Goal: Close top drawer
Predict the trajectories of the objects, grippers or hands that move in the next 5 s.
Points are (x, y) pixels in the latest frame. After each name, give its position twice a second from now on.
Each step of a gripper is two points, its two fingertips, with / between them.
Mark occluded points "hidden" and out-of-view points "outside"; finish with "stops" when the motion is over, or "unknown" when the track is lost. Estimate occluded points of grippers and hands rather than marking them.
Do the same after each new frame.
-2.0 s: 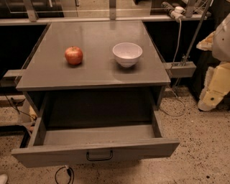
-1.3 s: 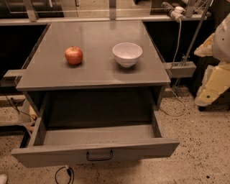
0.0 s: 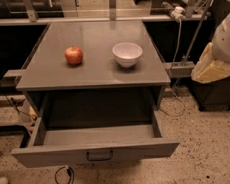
robot gripper with yellow fingers: (192, 75)/(193, 79) (194, 103)/(195, 108) (192, 121)/(194, 125) (187, 128)/(188, 133) (172, 141)/(173, 146) (158, 154)/(158, 160) (144, 164)/(144, 169) (132, 162)/(131, 166) (127, 158)/(126, 162) (127, 158)/(126, 162) (128, 150)/(124, 170)

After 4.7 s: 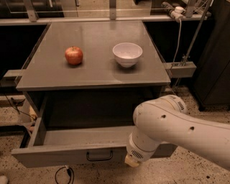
gray drawer with black handle: (98, 126) (98, 121) (98, 116) (98, 113) stops
robot gripper with yellow fingers: (127, 157)/(126, 162) (128, 147)/(123, 173) (129, 136)/(119, 183) (129, 136)/(120, 182) (128, 147)/(124, 173) (127, 155)/(126, 165) (126, 151)/(126, 156) (126, 142)/(125, 147) (126, 138)/(125, 143) (125, 136)/(125, 140) (125, 134)/(125, 138)

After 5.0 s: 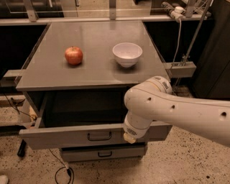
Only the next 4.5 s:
gray drawer with black handle: (98, 113) (98, 109) (98, 105) stops
robot gripper with yellow fingers: (125, 134)/(125, 138) (125, 126)/(122, 149) (125, 118)/(119, 160) (125, 120)/(120, 157) (124, 124)/(121, 148) (123, 128)/(122, 137) (119, 123)/(119, 127) (116, 117)/(116, 121) (117, 116)/(116, 124) (116, 114)/(116, 129)

